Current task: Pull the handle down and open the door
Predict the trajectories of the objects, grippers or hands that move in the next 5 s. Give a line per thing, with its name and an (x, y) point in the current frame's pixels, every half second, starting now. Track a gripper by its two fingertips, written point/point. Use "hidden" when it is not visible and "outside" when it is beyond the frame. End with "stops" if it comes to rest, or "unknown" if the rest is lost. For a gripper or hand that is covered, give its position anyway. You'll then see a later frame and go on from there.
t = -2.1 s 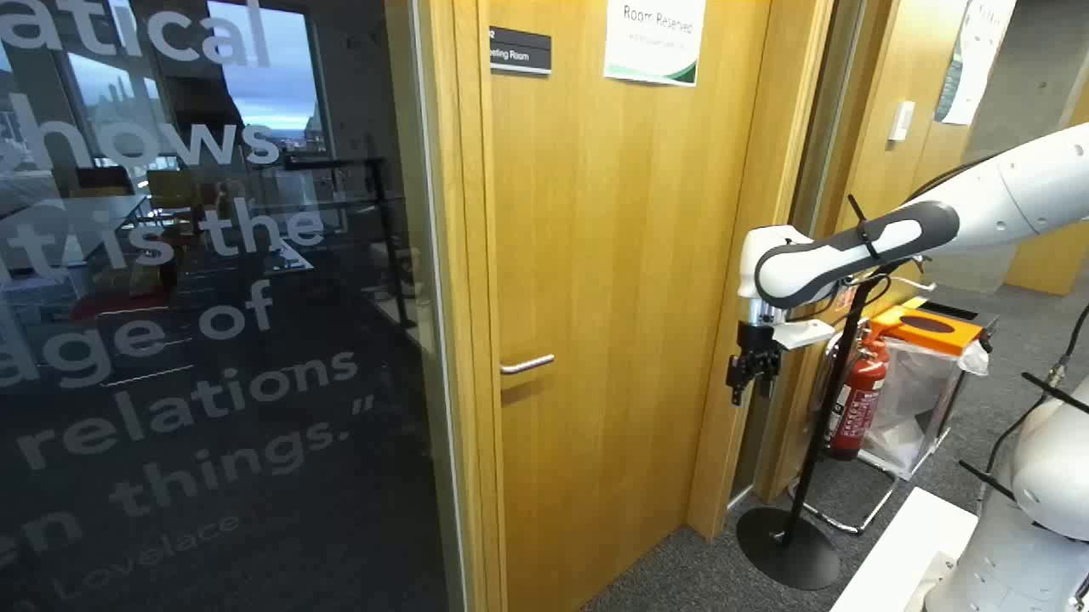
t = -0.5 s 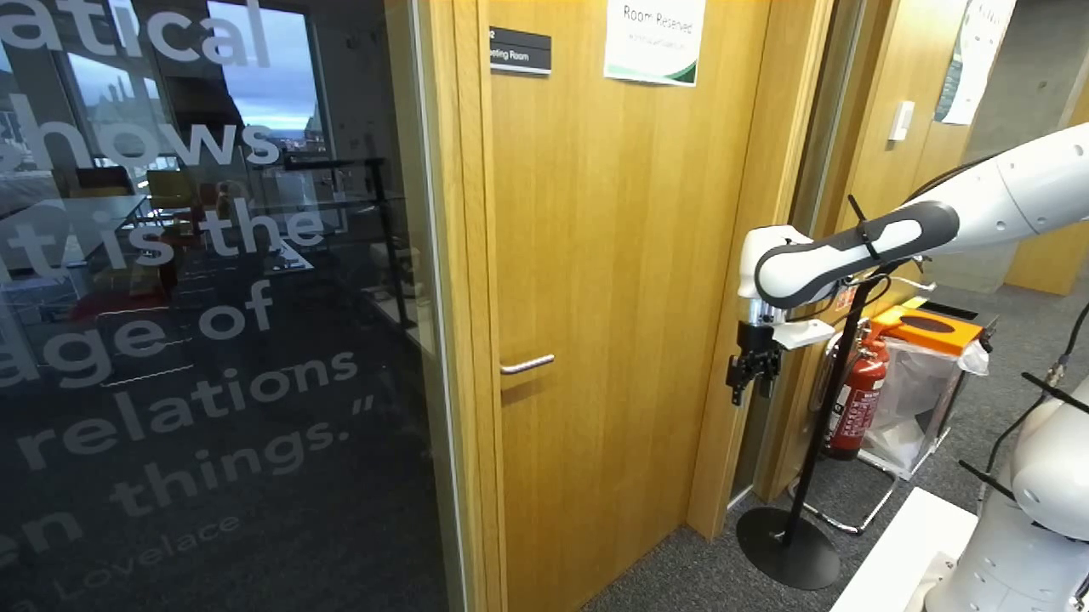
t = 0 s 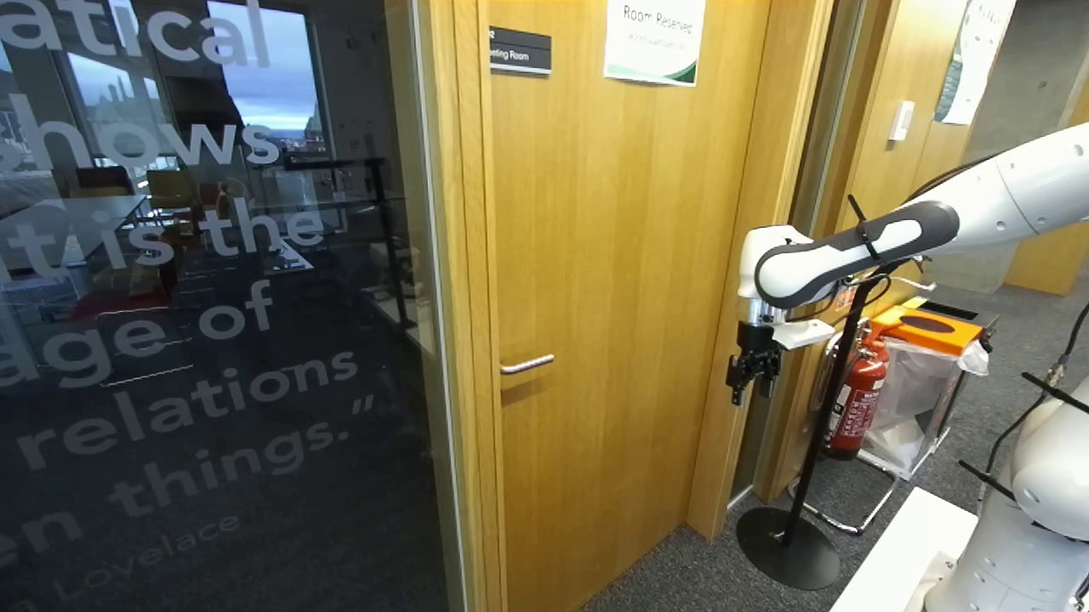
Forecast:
gripper: (764, 396)/(739, 406) (764, 396)/(739, 406) (764, 396)/(739, 406) (745, 378)/(715, 385) (708, 352)/(672, 347) (695, 342)/(659, 330) (682, 349)/(649, 328) (651, 342)/(625, 311) (621, 355)/(594, 322) (617, 369)/(585, 342) (588, 361)/(560, 330)

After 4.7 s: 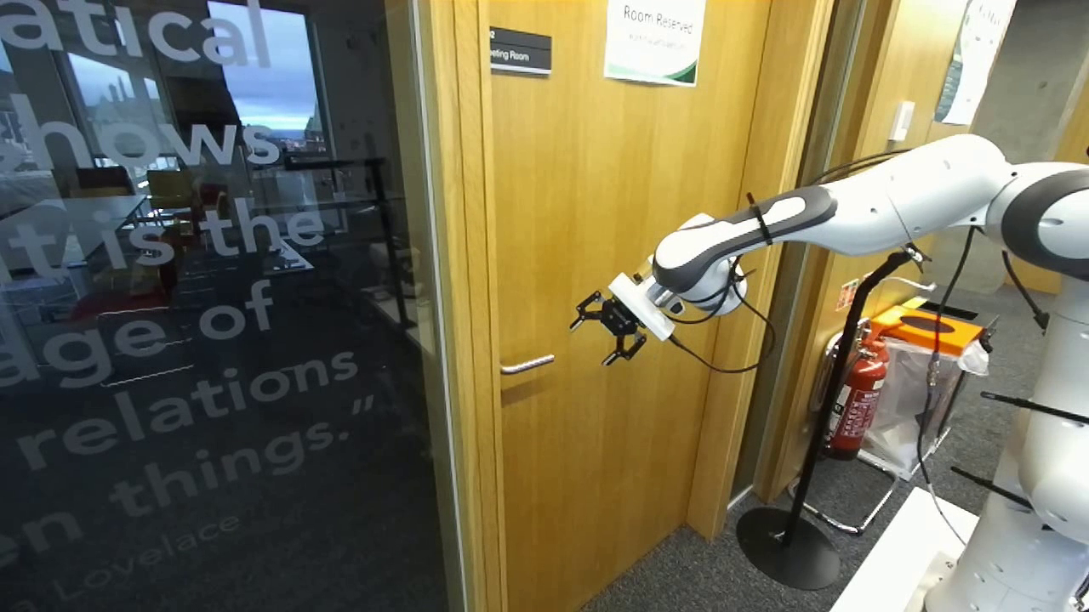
gripper: (602, 362)/(573, 333) (583, 362)/(556, 331) (577, 369)/(552, 337) (575, 385)/(548, 356) (568, 387)/(539, 359) (564, 389)/(535, 362) (565, 387)/(535, 360) (563, 364)/(533, 337) (556, 341)/(529, 311) (558, 348)/(531, 318) (572, 339)/(547, 307)

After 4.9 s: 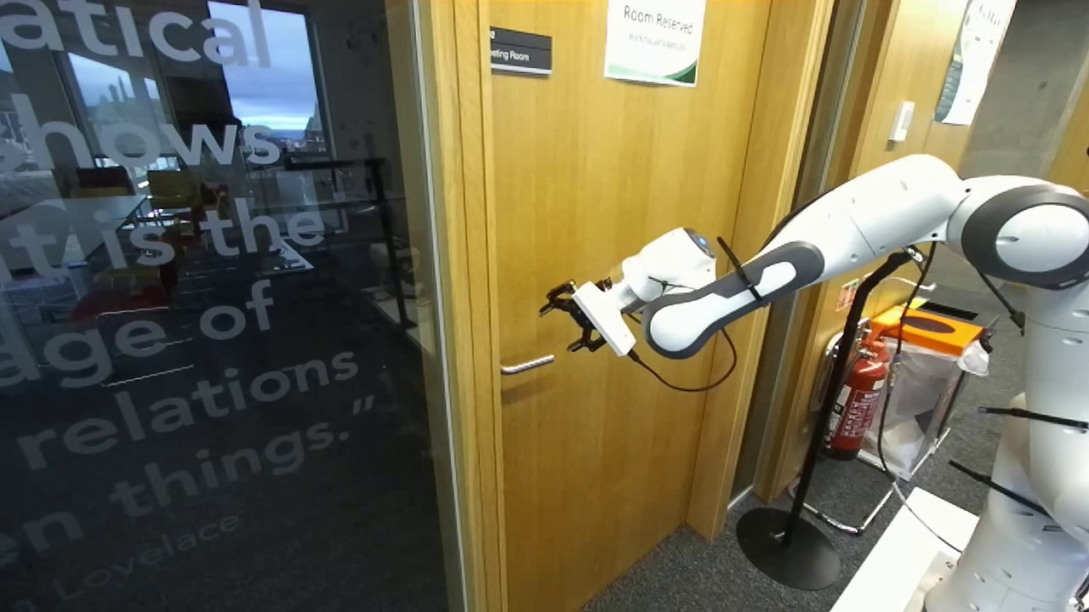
gripper: (567, 347)/(542, 315) (580, 325)/(559, 293) (560, 354)/(540, 320) (549, 364)/(529, 329) (558, 373)/(539, 339) (559, 389)/(541, 354) (551, 385)/(536, 357) (540, 365)/(535, 356) (539, 367)/(535, 358) (535, 374)/(533, 364) (531, 380)/(528, 370)

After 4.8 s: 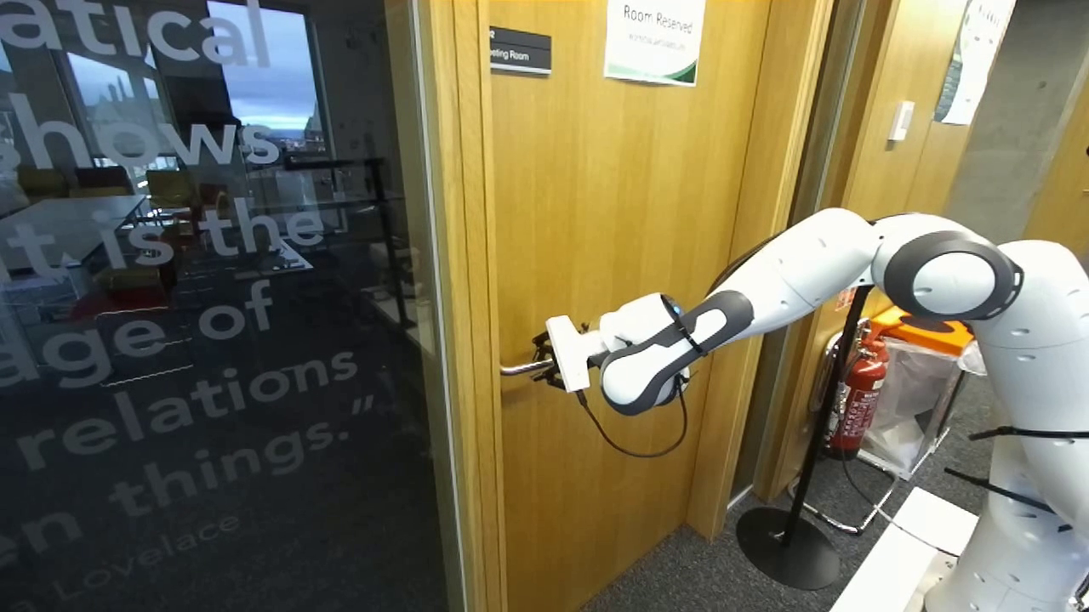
gripper: (533, 377)/(530, 368) (531, 381)/(527, 372) (533, 375)/(528, 367) (532, 370)/(527, 361) (530, 378)/(519, 361) (541, 385)/(521, 355) (551, 365)/(529, 333) (543, 368)/(523, 333) (543, 373)/(523, 338) (548, 376)/(528, 340) (547, 375)/(532, 349)

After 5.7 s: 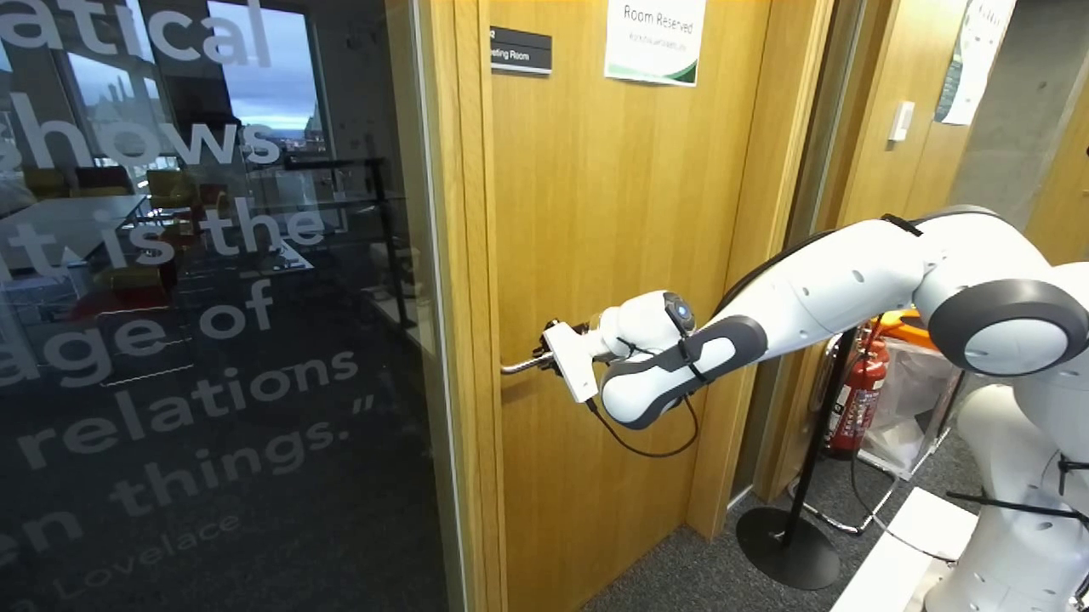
gripper: (540, 364)/(535, 355) (539, 367)/(535, 357) (538, 369)/(535, 360) (537, 372)/(534, 363) (536, 375)/(534, 365) (535, 376)/(533, 366) (535, 376)/(533, 367) (534, 379)/(532, 369) (532, 382)/(531, 372) stops

